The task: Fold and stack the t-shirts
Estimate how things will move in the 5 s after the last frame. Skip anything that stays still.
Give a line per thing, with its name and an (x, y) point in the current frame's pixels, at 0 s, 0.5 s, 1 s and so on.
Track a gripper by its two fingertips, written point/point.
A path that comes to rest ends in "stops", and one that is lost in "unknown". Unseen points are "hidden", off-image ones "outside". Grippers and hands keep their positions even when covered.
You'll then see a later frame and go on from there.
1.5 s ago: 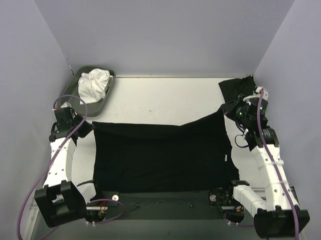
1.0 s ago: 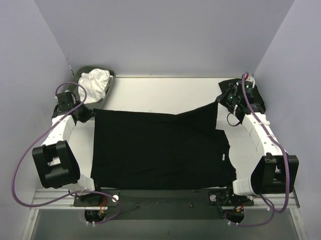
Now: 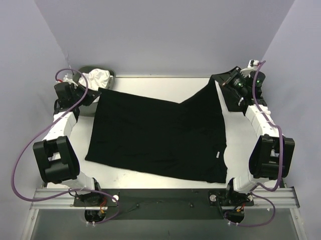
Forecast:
black t-shirt: (160, 134) (161, 136) (161, 137) (162, 142) (162, 145) (162, 148) (162, 151) stops
left gripper: (101, 92)/(100, 94) (103, 95)/(102, 97) (104, 98)/(103, 100) (96, 111)/(95, 112) (94, 114)/(93, 116) (94, 117)/(93, 118) (93, 120)/(92, 122) (103, 116)/(94, 124) (114, 112)/(97, 126) (134, 118)/(115, 129) (133, 123)/(116, 134)
right gripper: (212, 76)/(213, 77) (217, 88)/(217, 91) (222, 101)/(222, 104) (223, 110)/(224, 112) (228, 116)/(229, 118) (225, 128)/(226, 131) (218, 143)/(219, 146) (209, 141)/(215, 146) (199, 139)/(212, 146) (197, 129)/(212, 134) (193, 130)/(208, 138)

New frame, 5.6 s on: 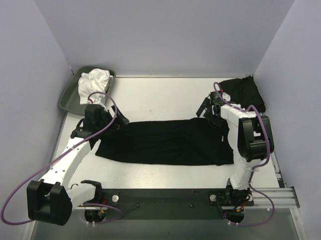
black t-shirt: (168, 143) (171, 137) stops
left gripper: (128, 122)/(110, 134) (123, 122)/(106, 134) (120, 118)/(101, 130) (120, 120)/(101, 131) (120, 130)/(99, 141) (119, 132)/(99, 147) (117, 132)/(101, 144) (113, 128)/(107, 136) (111, 125)/(108, 128) (115, 124)/(110, 128) (119, 127)/(105, 135)
right gripper: (197, 115)/(211, 125) (199, 105)/(213, 114) (152, 121)/(168, 123) (143, 134)/(160, 134) (150, 142)/(166, 141) (159, 146)/(174, 145) (167, 150)/(181, 149) (169, 151)/(184, 151) (170, 152)/(185, 152) (172, 153)/(187, 153) (178, 148)/(192, 148)

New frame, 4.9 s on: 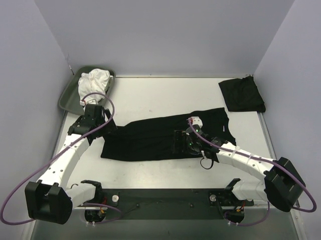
left gripper: (117, 128)/(104, 136) (126, 125)/(108, 135) (129, 125)/(111, 135) (130, 125)/(111, 135) (130, 126)/(111, 135) (130, 126)/(111, 136) (131, 126)/(112, 136) (133, 126)/(114, 136) (136, 126)/(117, 136) (139, 126)/(120, 136) (139, 128)/(120, 138)
right gripper: (174, 153)/(188, 153) (191, 130)/(206, 134) (194, 124)/(208, 128) (196, 124)/(207, 127) (197, 124)/(208, 127) (192, 134)/(202, 136) (191, 136)/(201, 138) (197, 128)/(211, 131) (196, 132)/(213, 135) (197, 138)/(214, 141) (193, 143)/(211, 146)

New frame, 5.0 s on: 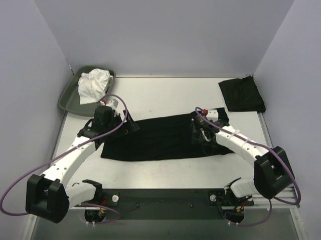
black t-shirt: (171, 137) (171, 137) (171, 137) (171, 137) (171, 137) (171, 137) (171, 137) (171, 137) (171, 137) (170, 132) (161, 122)
left gripper: (139, 128)/(120, 138) (139, 128)/(120, 138) (139, 128)/(120, 137) (139, 128)/(120, 138) (139, 129)/(120, 138) (139, 129)/(120, 138) (139, 131)/(120, 139) (137, 125)/(118, 136) (132, 124)/(113, 134) (129, 124)/(107, 134) (128, 126)/(104, 137)
right gripper: (193, 143)/(211, 146) (193, 130)/(212, 133) (197, 129)/(222, 133) (199, 134)/(225, 138) (202, 140)/(227, 145) (201, 148)/(225, 153) (203, 155)/(223, 159) (190, 125)/(205, 131) (190, 124)/(205, 129) (191, 111)/(205, 117) (182, 90)/(193, 100)

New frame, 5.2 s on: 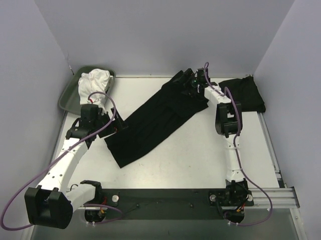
black t-shirt: (157, 119) (157, 119) (157, 119) (169, 118) (184, 131) (189, 136) (189, 136) (189, 136) (187, 133) (184, 130) (182, 128)
left gripper: (127, 127)/(102, 137) (132, 130)/(112, 139) (139, 141)/(118, 149) (157, 149)/(138, 157) (201, 174)/(183, 180) (205, 171)/(187, 177) (175, 159)/(160, 167) (150, 153)/(135, 162) (143, 150)/(126, 158) (145, 148)/(127, 156) (154, 149)/(136, 156)
right gripper: (178, 82)/(189, 92) (183, 77)/(197, 91) (181, 114)/(195, 123) (185, 121)/(201, 131) (200, 124)/(216, 136) (202, 131)/(216, 140) (186, 146)/(201, 149) (169, 153)/(185, 153) (163, 142)/(178, 142) (159, 133)/(175, 133) (157, 129)/(173, 130)

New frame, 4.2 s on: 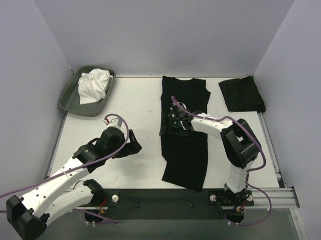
black t-shirt: (185, 131) (183, 129) (181, 127) (179, 124) stops
left gripper: (141, 148)/(123, 157) (149, 148)/(131, 156) (158, 149)/(140, 156) (166, 150)/(148, 156) (165, 153)/(147, 158) (164, 156)/(146, 162) (162, 163)/(143, 171) (153, 170)/(133, 178) (157, 163)/(140, 170) (161, 159)/(147, 167) (162, 158)/(150, 166)
right gripper: (160, 135)/(176, 135) (159, 131)/(174, 132) (157, 127)/(172, 128) (155, 123)/(171, 125) (154, 123)/(171, 125) (154, 124)/(171, 125) (154, 124)/(171, 125) (154, 125)/(171, 126) (154, 129)/(169, 129) (159, 135)/(174, 134) (164, 138)/(178, 137)

